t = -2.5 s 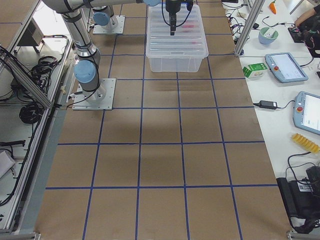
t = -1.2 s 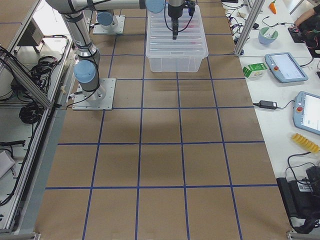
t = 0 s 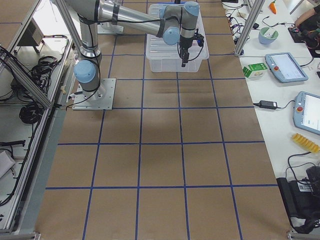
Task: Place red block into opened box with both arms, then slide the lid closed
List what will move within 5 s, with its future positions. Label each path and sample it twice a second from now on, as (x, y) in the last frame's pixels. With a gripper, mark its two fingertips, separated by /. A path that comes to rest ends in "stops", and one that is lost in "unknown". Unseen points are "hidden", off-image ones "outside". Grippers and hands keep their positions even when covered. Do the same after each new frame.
clear plastic box lid: (177, 32) (177, 36) (177, 43) (178, 47) stops
black gripper: (183, 67)/(184, 64) (184, 72)/(186, 69) (186, 82)/(188, 79) (187, 86)/(189, 83) (188, 84)/(189, 81) (184, 73)/(185, 70) (176, 55)/(177, 53) (170, 39)/(170, 38) (171, 40)/(171, 39) (171, 42)/(172, 40) (173, 51)/(174, 49)

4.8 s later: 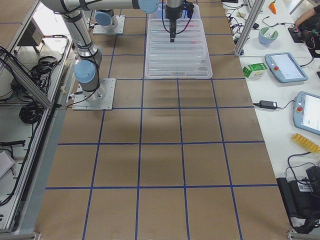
clear plastic box lid: (178, 48) (178, 48) (178, 48) (178, 45) (178, 42) (177, 35) (177, 30) stops
black gripper: (172, 43)/(173, 41) (175, 66)/(176, 64) (177, 87)/(178, 85) (177, 86)/(178, 84) (176, 84)/(177, 82) (175, 76)/(176, 74) (176, 68)/(177, 66) (177, 61)/(178, 59) (172, 39)/(172, 37) (170, 33)/(170, 31) (169, 32)/(169, 31)

